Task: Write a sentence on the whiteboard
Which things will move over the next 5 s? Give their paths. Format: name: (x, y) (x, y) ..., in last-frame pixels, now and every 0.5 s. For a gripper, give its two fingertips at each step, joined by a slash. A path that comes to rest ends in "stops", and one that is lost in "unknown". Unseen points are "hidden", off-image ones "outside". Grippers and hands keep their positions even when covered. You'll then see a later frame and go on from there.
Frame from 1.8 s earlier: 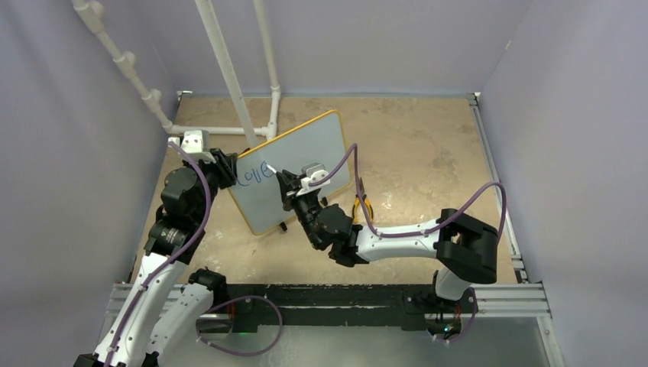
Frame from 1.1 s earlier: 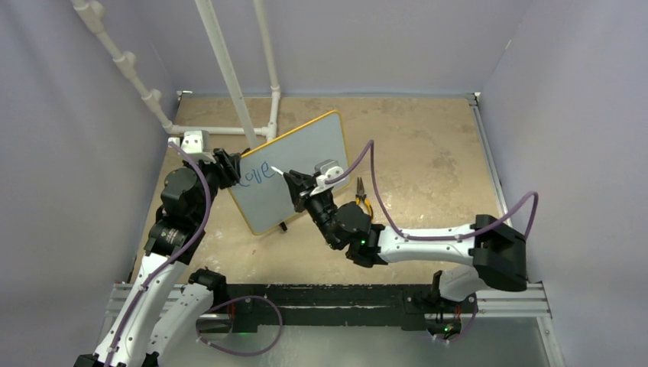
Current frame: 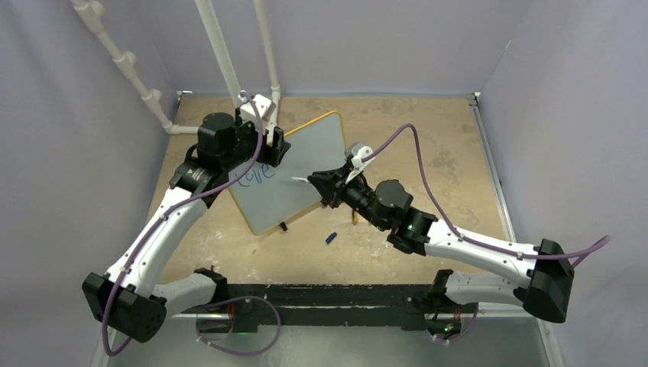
white marker pen: (308, 180) (303, 172) (299, 166) (300, 163) (299, 163) (298, 166) (298, 166) (300, 167) (301, 168) stops
robot's left gripper: (267, 131)/(289, 143) (273, 131)/(287, 141) (276, 134)/(283, 139) (279, 136)/(284, 140) stops
robot's right gripper: (310, 175)/(311, 174) (304, 165)/(305, 164) (302, 160)/(303, 160) (303, 159)/(304, 158) (302, 159)/(303, 158) (301, 161)/(302, 161) (303, 162)/(304, 162) (305, 165)/(306, 164) (302, 171)/(303, 171) (307, 165)/(308, 165) (308, 164)/(309, 164)

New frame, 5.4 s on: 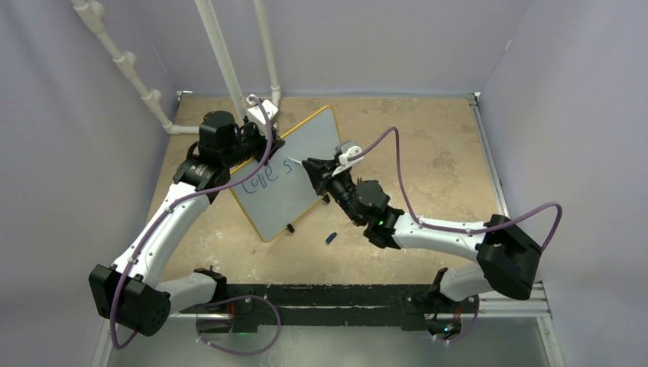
white marker pen: (303, 163) (304, 166) (307, 167) (306, 160) (307, 162) (313, 168) (328, 162) (344, 170) (358, 176) (348, 186) (339, 183)
robot's left gripper: (281, 138)/(283, 140) (280, 138)/(283, 140) (280, 138)/(282, 140) (280, 138)/(283, 140) (280, 138)/(282, 140) (279, 138)/(282, 140) (277, 132)/(290, 144) (291, 134)/(295, 137) (300, 146)/(301, 147) (306, 154)/(306, 155) (305, 152)/(306, 153)
robot's right gripper: (305, 159)/(306, 159) (306, 162)/(308, 161) (309, 163)/(310, 163) (308, 156)/(310, 155) (309, 156)/(311, 156) (313, 164)/(314, 164) (333, 157)/(334, 157) (351, 166)/(352, 166) (363, 171)/(365, 171) (352, 181)/(353, 180) (340, 178)/(342, 177)

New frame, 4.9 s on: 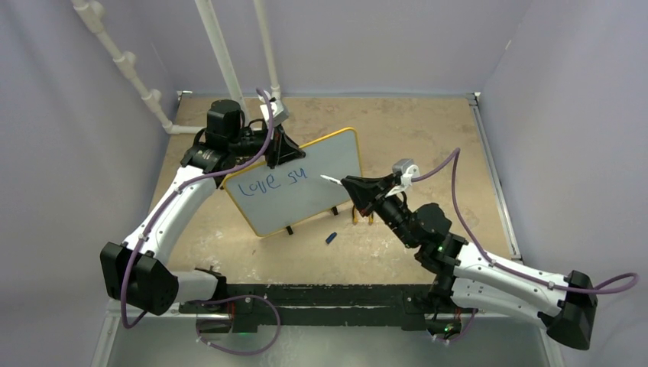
white marker pen: (340, 182) (330, 182) (322, 175) (320, 171) (321, 173) (320, 174) (322, 170) (326, 169) (324, 169) (327, 169) (328, 176)
robot's right gripper: (343, 178)/(345, 177) (332, 179)/(334, 179) (324, 170)/(325, 169) (323, 167)/(324, 166) (324, 170)/(325, 169) (323, 170)/(324, 169) (325, 166)/(327, 165) (332, 164)/(333, 163) (327, 166)/(329, 165) (330, 165)/(332, 164) (331, 172)/(332, 171)

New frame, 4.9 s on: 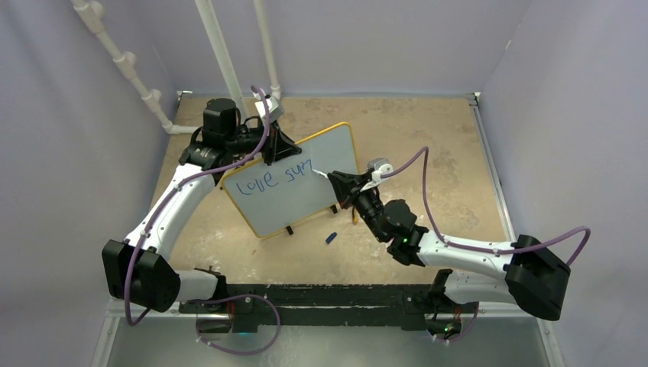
white marker pen: (328, 176) (329, 173) (332, 171) (333, 170) (331, 170) (336, 172) stops
robot's right gripper: (331, 172)/(332, 171) (332, 168)/(333, 167) (334, 166)/(335, 166) (336, 166)/(338, 166) stops

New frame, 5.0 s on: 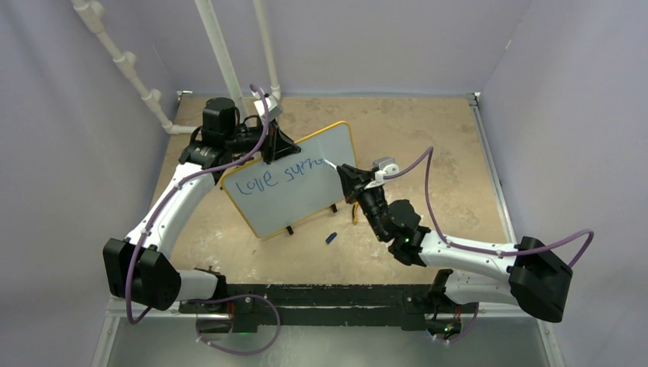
white marker pen: (337, 168) (339, 169) (339, 165) (341, 165) (343, 167) (343, 167) (343, 167) (344, 166) (345, 165) stops
robot's right gripper: (340, 164)/(341, 164) (341, 165)/(343, 165) (342, 160)/(343, 159) (343, 165)/(344, 164) (348, 162)/(349, 161) (345, 162)/(346, 162) (347, 164)/(348, 163) (347, 162)/(348, 162) (348, 161)/(349, 160) (350, 163)/(351, 163) (354, 161)/(356, 161)

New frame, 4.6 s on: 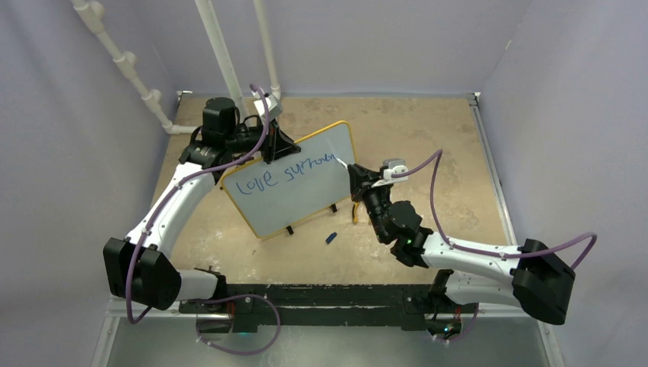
white marker pen: (347, 166) (350, 165) (349, 163) (349, 164) (349, 164) (350, 156) (349, 160) (351, 167) (354, 164) (358, 159) (357, 158)
robot's right gripper: (351, 163)/(353, 163) (353, 162)/(354, 162) (352, 159)/(353, 159) (351, 162)/(352, 162) (352, 161)/(354, 161) (353, 152)/(355, 152) (353, 158)/(354, 158) (354, 163)/(355, 163) (358, 161)/(359, 161) (362, 156)/(364, 156) (360, 155)/(361, 154)

